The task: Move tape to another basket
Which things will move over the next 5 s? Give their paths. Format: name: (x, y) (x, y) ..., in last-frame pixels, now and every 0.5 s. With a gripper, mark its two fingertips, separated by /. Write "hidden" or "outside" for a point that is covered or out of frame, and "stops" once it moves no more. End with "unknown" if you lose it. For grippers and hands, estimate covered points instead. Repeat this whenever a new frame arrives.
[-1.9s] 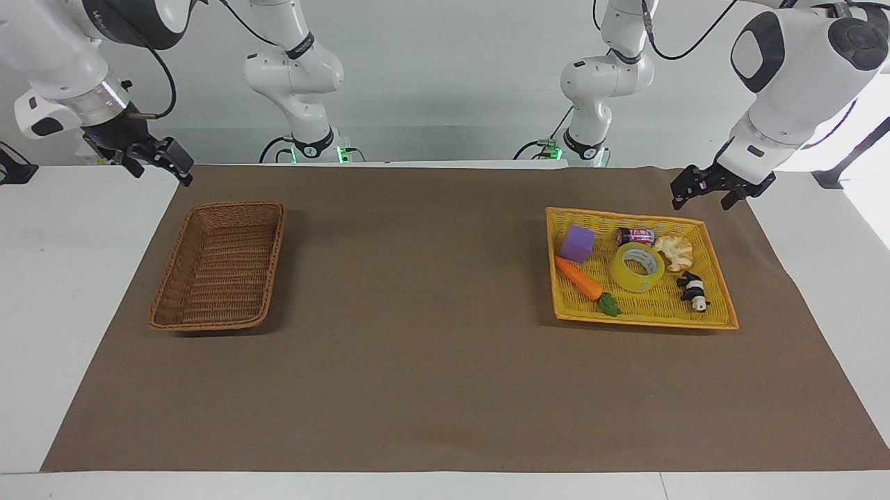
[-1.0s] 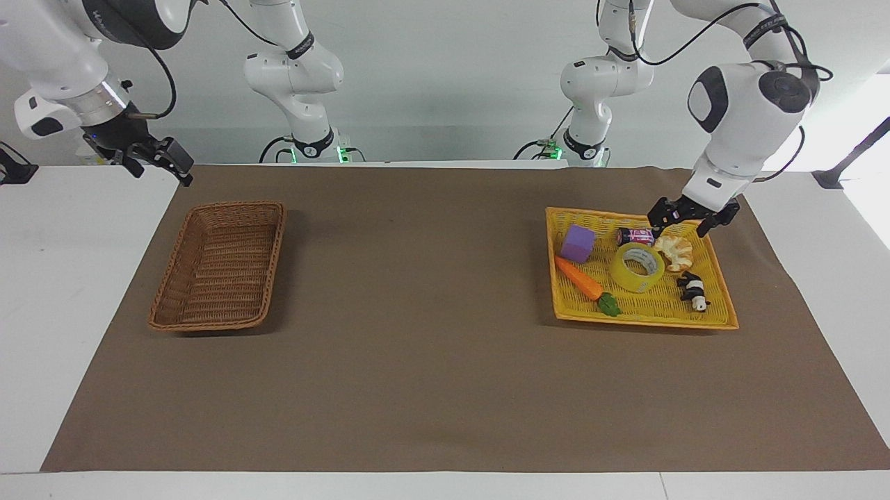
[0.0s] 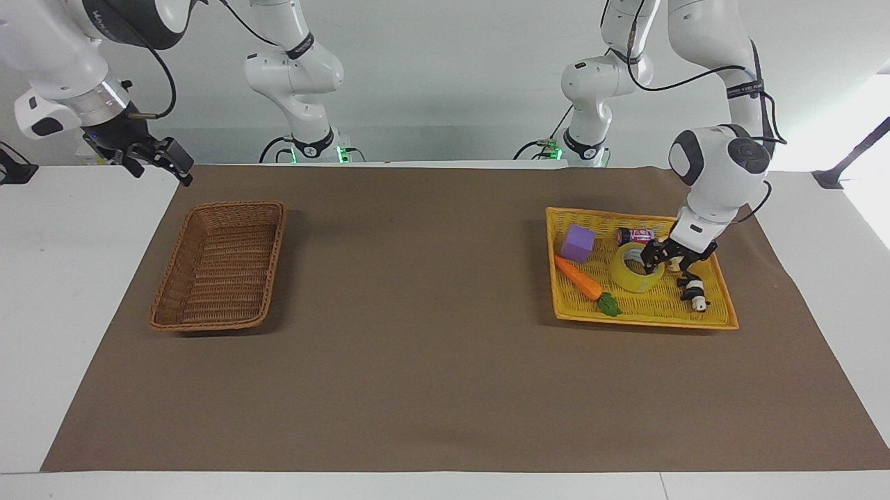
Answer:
yellow tape roll: (637, 267) (637, 267) (638, 269) (646, 272) (552, 252) (452, 211) (432, 202) stops
robot's left gripper: (650, 272)/(683, 269) (644, 274)/(672, 272) (650, 274)/(661, 273) (660, 277)/(669, 276) (577, 260)/(585, 260) (459, 215)/(467, 216) (444, 210)/(453, 210) (448, 213)/(456, 213) stops
robot's right gripper: (141, 174)/(186, 182) (141, 174)/(186, 182) (141, 174)/(186, 182) (141, 174)/(186, 182) (141, 174)/(186, 182) (143, 173)/(188, 181) (198, 180)/(247, 175) (269, 179)/(305, 161) (317, 197)/(341, 176) (368, 205)/(393, 183) (390, 205)/(414, 182)

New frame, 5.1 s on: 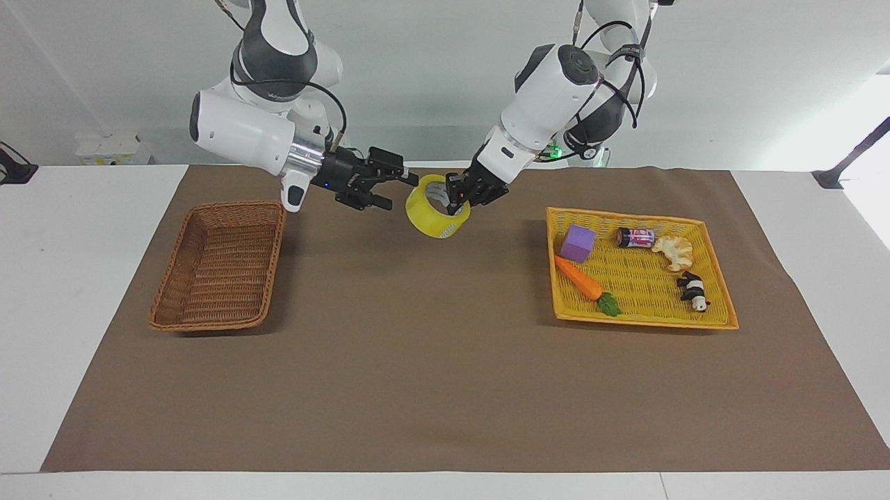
yellow tape roll: (438, 206) (438, 206) (438, 206) (438, 206) (438, 206) (439, 206) (438, 207) (434, 209) (387, 216) (296, 232) (234, 238)
robot's left gripper: (451, 213)/(459, 214) (451, 213)/(459, 214) (451, 213)/(459, 214) (451, 214)/(459, 214) (451, 214)/(460, 214) (452, 214)/(460, 214) (450, 213)/(462, 213) (464, 194)/(503, 197) (654, 228)/(693, 228) (692, 226)/(731, 227) (706, 224)/(750, 222)
robot's right gripper: (393, 205)/(418, 182) (401, 204)/(426, 182) (403, 203)/(428, 181) (408, 202)/(432, 180) (411, 202)/(432, 182) (417, 201)/(430, 188) (416, 201)/(430, 188) (415, 202)/(429, 189) (369, 210)/(380, 197) (274, 229)/(281, 218) (218, 231)/(226, 222)

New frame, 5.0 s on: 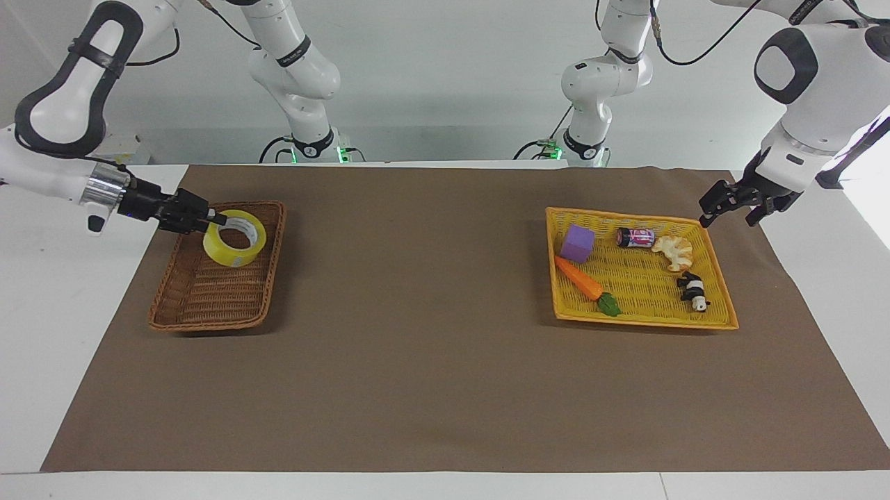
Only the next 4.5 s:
yellow tape roll: (234, 237) (231, 245) (237, 250) (239, 253) (236, 256) (232, 260) stops
robot's left gripper: (706, 224)/(749, 223) (695, 207)/(742, 207) stops
robot's right gripper: (219, 231)/(227, 221) (215, 240)/(222, 230) (220, 246)/(228, 236) (223, 248)/(231, 238) (213, 252)/(230, 234) (202, 251)/(225, 229) (205, 238)/(240, 217) (182, 202)/(228, 195) (141, 178)/(189, 180) (134, 176)/(184, 179)

